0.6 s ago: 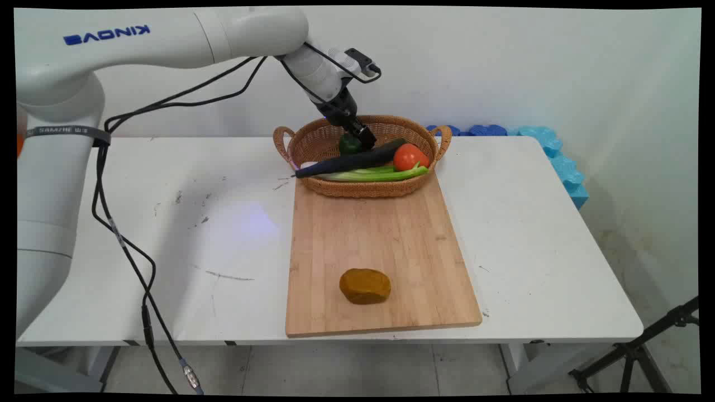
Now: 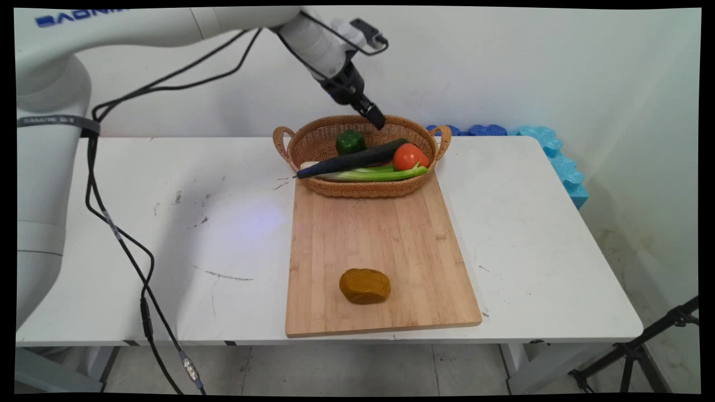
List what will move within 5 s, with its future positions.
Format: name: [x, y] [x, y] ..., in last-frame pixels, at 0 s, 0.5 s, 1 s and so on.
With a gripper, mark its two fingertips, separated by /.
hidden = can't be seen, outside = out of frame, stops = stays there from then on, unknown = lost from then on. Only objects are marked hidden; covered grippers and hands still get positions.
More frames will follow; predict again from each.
brown potato: [365, 286] [365, 286] [365, 286] [365, 286] [365, 286] [365, 286] [365, 286] [365, 286] [365, 286] [367, 284] [368, 256]
black robot gripper: [381, 126]/[371, 114] [386, 119]/[374, 106] [390, 111]/[377, 98] [376, 139]/[364, 115] [351, 196]/[342, 156] [343, 249]/[338, 203] [355, 278]/[348, 232] [364, 295]/[359, 248] [368, 303]/[366, 261] [373, 298]/[370, 267] [378, 266]/[372, 241]

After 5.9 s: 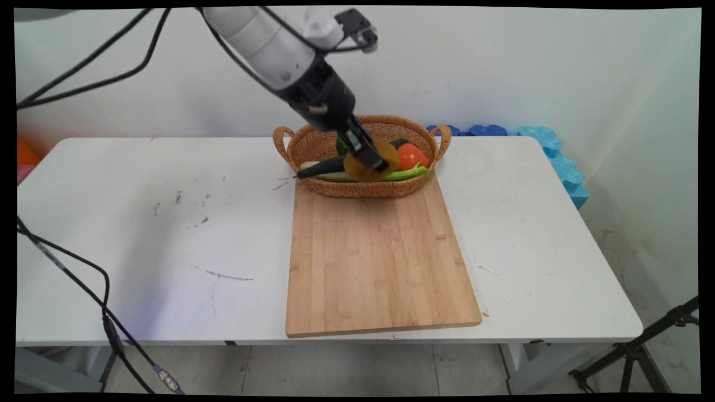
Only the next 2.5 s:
brown potato: [371, 162] [353, 130] [336, 124] [329, 132] [324, 140] [323, 145]
black robot gripper: [384, 169]/[374, 148] [364, 135]/[357, 119] [347, 127]/[342, 114] [340, 135]/[335, 123] [337, 141]/[332, 128] [337, 144]/[331, 128]

